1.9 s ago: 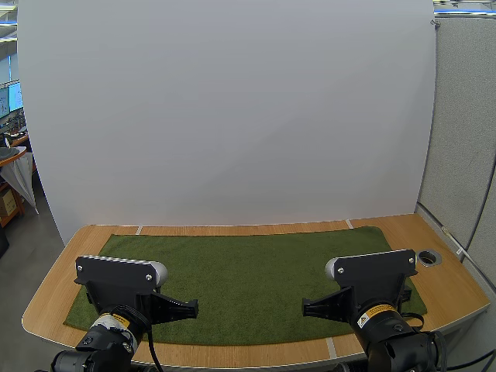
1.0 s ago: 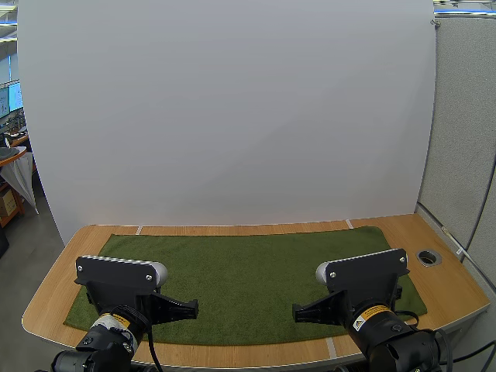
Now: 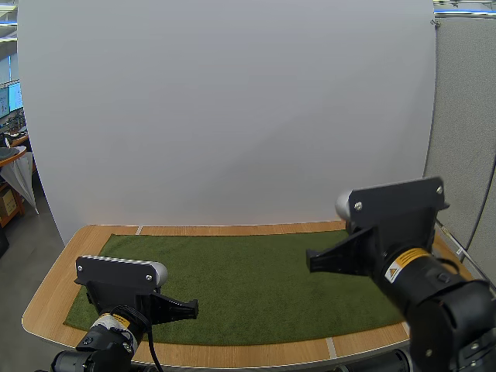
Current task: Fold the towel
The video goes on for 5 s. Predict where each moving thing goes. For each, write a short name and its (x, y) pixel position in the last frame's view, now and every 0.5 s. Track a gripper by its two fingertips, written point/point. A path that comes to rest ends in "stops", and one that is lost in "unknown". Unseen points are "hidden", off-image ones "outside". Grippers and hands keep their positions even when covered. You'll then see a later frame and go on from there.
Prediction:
robot's right gripper: (356, 216)/(356, 216) (397, 199)/(397, 199) (444, 200)/(444, 200) (429, 196)/(465, 206) (427, 193)/(475, 205) (433, 219)/(477, 225) (411, 191)/(449, 185) (394, 199)/(426, 190) (398, 213)/(425, 208) (389, 230)/(414, 226) (387, 236)/(411, 233)

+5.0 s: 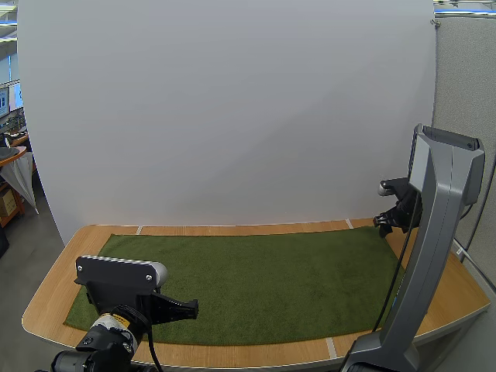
robot's right gripper: (387, 236)/(411, 233) (382, 226)/(406, 224) (378, 222)/(400, 222) (371, 228)/(393, 229) (366, 229)/(387, 231) (368, 231)/(381, 232) (368, 231)/(381, 232) (368, 231)/(380, 233) (369, 232)/(380, 233) (375, 231)/(375, 231) (362, 207)/(363, 207)

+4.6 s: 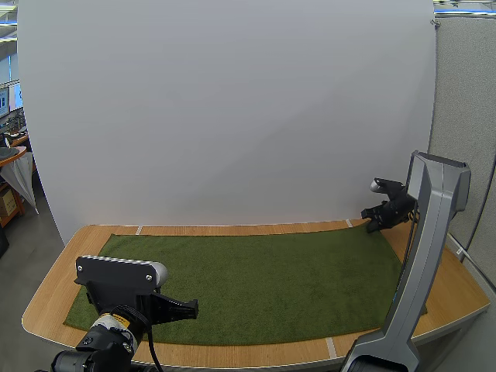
green towel: (248, 285) (242, 284) (236, 283) (229, 282) (213, 282) (197, 282) (184, 283) (175, 284) (170, 285) (168, 286) (165, 286)
robot's right gripper: (375, 227)/(375, 227) (356, 202)/(356, 202) (304, 188)/(305, 188) (269, 193)/(270, 193) (234, 186)/(234, 186) (189, 187)/(189, 187) (153, 196)/(153, 196) (129, 201)/(129, 201) (120, 213)/(120, 213) (114, 214)/(114, 214) (104, 213)/(105, 213)

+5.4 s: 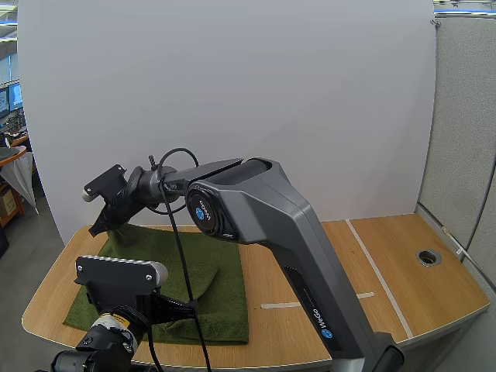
robot's left gripper: (157, 275)/(157, 275) (157, 275)/(157, 275) (157, 275)/(157, 275) (157, 275)/(157, 275) (157, 275)/(157, 275) (157, 275)/(157, 275) (157, 275)/(157, 275) (155, 272)/(155, 272) (114, 162)/(114, 162) (135, 205)/(135, 205) (174, 230)/(174, 230)
robot's right gripper: (104, 226)/(105, 226) (112, 226)/(112, 225) (115, 222)/(115, 221) (100, 224)/(120, 207) (100, 182)/(119, 167) (140, 171)/(141, 170) (192, 140)/(192, 140) (216, 163)/(216, 163) (257, 176)/(257, 176) (304, 149)/(304, 149) (316, 145)/(316, 145)

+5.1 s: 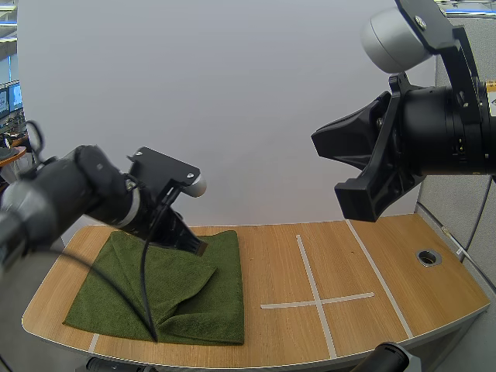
robot's left gripper: (184, 234)/(184, 234) (195, 251)/(213, 263) (200, 251)/(217, 265) (208, 254)/(224, 268) (209, 260)/(224, 274) (216, 267)/(216, 267) (197, 257)/(197, 257) (157, 240)/(157, 240) (105, 261)/(106, 261) (74, 273)/(74, 273) (64, 281)/(65, 281)
robot's right gripper: (317, 145)/(317, 145) (320, 144)/(320, 144) (324, 143)/(324, 143) (326, 143)/(326, 143) (326, 143)/(326, 143) (328, 142)/(328, 142) (328, 142)/(328, 142) (325, 143)/(325, 143) (320, 144)/(320, 144) (317, 144)/(317, 144) (310, 145)/(310, 145)

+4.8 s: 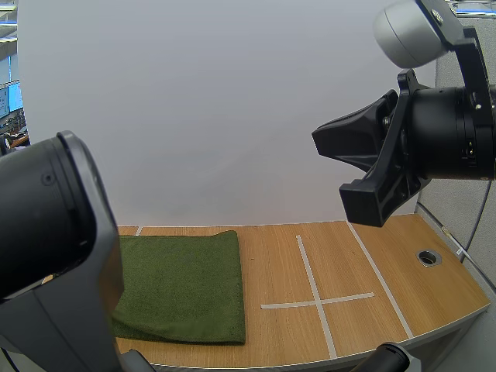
robot's left gripper: (64, 278)/(64, 278) (64, 281)/(66, 282) (53, 270)/(72, 282) (85, 275)/(88, 277) (89, 309)/(89, 309) (78, 316)/(78, 316) (75, 314)/(75, 314) (91, 313)/(91, 313) (65, 323)/(65, 323) (55, 324)/(55, 324) (55, 326)/(55, 326)
robot's right gripper: (317, 144)/(317, 144) (310, 145)/(310, 145) (309, 145)/(309, 145) (303, 147)/(303, 147) (303, 147)/(303, 147) (303, 147)/(303, 147) (303, 147)/(303, 147) (303, 147)/(303, 147) (303, 147)/(303, 147) (304, 147)/(304, 147) (307, 147)/(307, 147)

